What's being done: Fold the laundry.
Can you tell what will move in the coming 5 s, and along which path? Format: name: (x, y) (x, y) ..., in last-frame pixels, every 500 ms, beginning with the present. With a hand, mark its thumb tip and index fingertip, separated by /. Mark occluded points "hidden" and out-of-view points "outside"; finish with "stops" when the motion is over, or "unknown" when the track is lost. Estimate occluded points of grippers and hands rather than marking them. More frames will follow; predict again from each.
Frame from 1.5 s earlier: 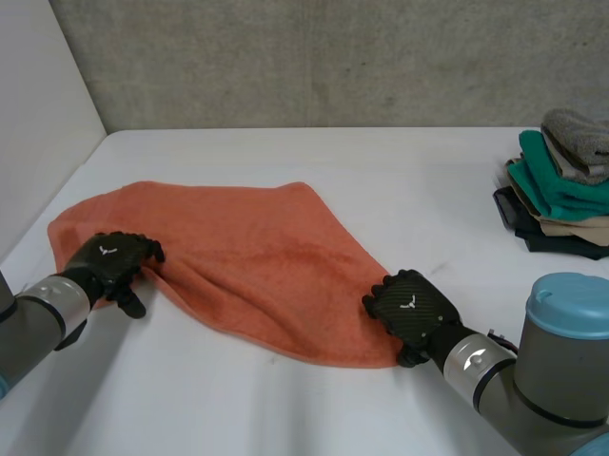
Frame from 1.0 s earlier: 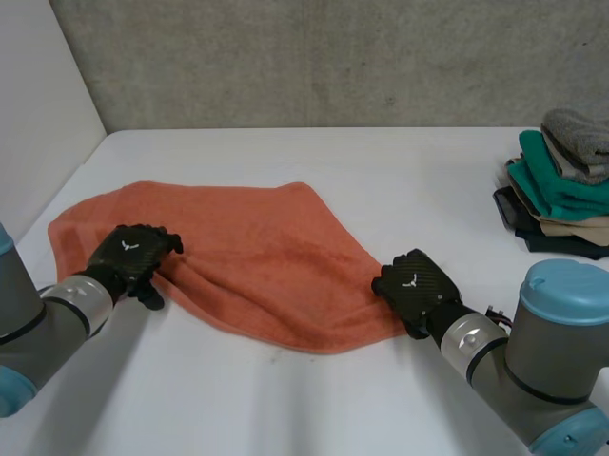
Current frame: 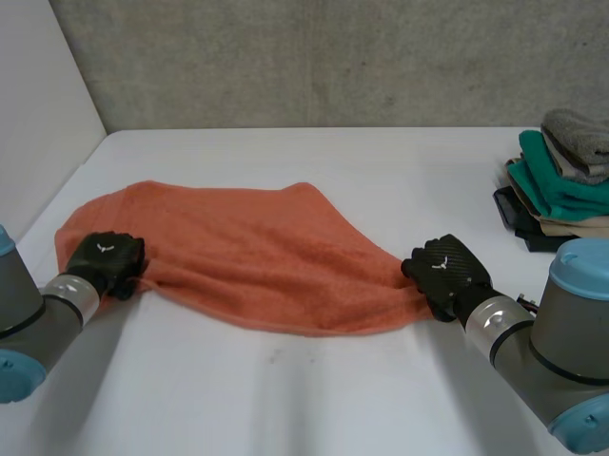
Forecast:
orange towel: (243, 256) (273, 229) (303, 201) (333, 173) (343, 209) (350, 234) (345, 230) (338, 267) (338, 248) (339, 233) (340, 234)
left robot hand: (127, 294)/(142, 268) (134, 262)/(150, 231) (142, 229)/(158, 194) (150, 196)/(167, 157) (162, 220)/(178, 183) (165, 235)/(180, 200) (138, 227)/(155, 196) (136, 259)/(157, 233) (150, 250)/(168, 219) (162, 242)/(178, 205) (165, 239)/(180, 202)
right robot hand: (441, 315)/(407, 271) (459, 284)/(428, 242) (478, 253)/(448, 214) (497, 222)/(468, 185) (503, 271)/(485, 226) (516, 295)/(506, 246) (551, 238)/(534, 203) (548, 271)/(514, 239) (508, 280)/(479, 246) (481, 287)/(458, 250) (494, 300)/(475, 258)

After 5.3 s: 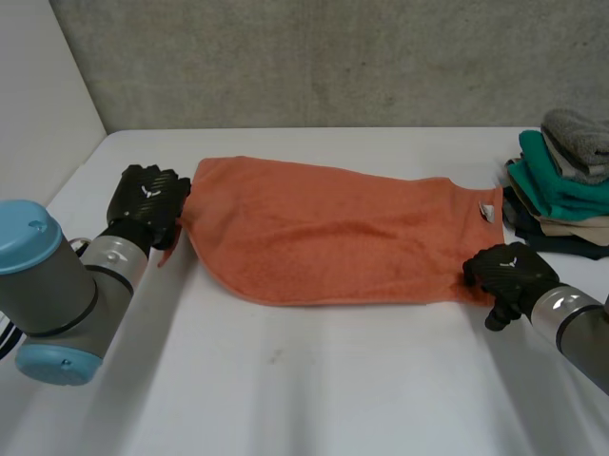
orange towel: (338, 234) (336, 232) (323, 280) (331, 286) (332, 266) (328, 265) (328, 265) (328, 265) (322, 264) (322, 264) (385, 276)
left robot hand: (168, 243)/(184, 205) (159, 243)/(175, 204) (110, 324)/(147, 278) (140, 287)/(174, 248) (196, 215)/(217, 180) (171, 234)/(204, 169) (162, 289)/(201, 221) (160, 283)/(182, 228) (106, 214)/(110, 155) (167, 259)/(186, 189) (178, 252)/(202, 176)
right robot hand: (492, 324)/(469, 278) (493, 293)/(470, 256) (532, 317)/(501, 282) (541, 289)/(518, 256) (511, 247)/(501, 191) (496, 255)/(479, 183) (489, 286)/(465, 212) (485, 296)/(460, 223) (483, 303)/(458, 230) (501, 329)/(473, 254) (603, 302)/(582, 256)

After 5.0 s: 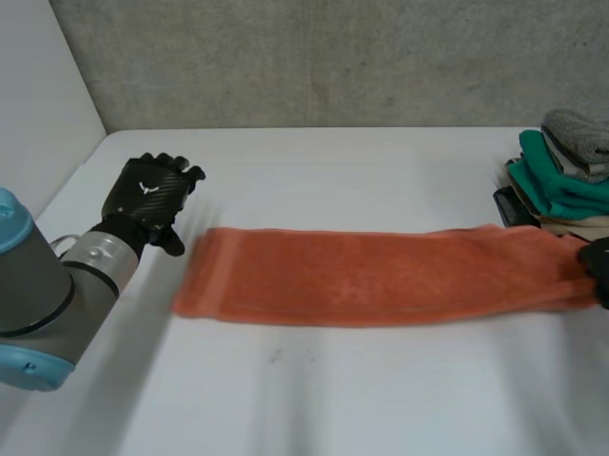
orange towel: (385, 276) (314, 264) (311, 271) (308, 278) (319, 285) (330, 291) (326, 294) (323, 298) (322, 299) (317, 293) (308, 271)
left robot hand: (178, 252)/(202, 176) (160, 243)/(181, 159) (180, 260)/(199, 188) (199, 276)/(217, 216) (201, 285)/(219, 211) (206, 290)/(225, 200) (234, 299)/(255, 212) (262, 308)/(284, 225) (285, 296)/(315, 208) (297, 282)/(335, 187) (295, 279)/(335, 183)
right robot hand: (603, 302)/(582, 256) (281, 242)/(257, 211) (333, 277)/(307, 240) (385, 311)/(358, 269) (355, 307)/(338, 267) (317, 292)/(307, 250) (347, 296)/(326, 238) (378, 300)/(345, 226) (375, 331)/(336, 248) (357, 346)/(318, 269) (349, 304)/(318, 247)

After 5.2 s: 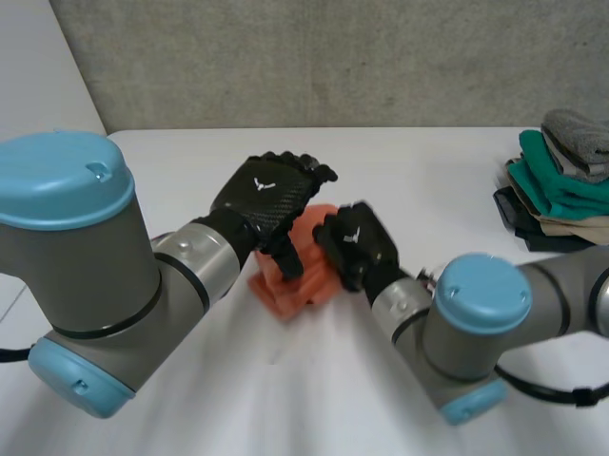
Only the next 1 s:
orange towel: (306, 258) (485, 14) (582, 141)
left robot hand: (294, 274)/(334, 177) (308, 206)/(345, 94) (324, 236)/(367, 125)
right robot hand: (346, 283)/(319, 235) (538, 11)/(514, 2) outside

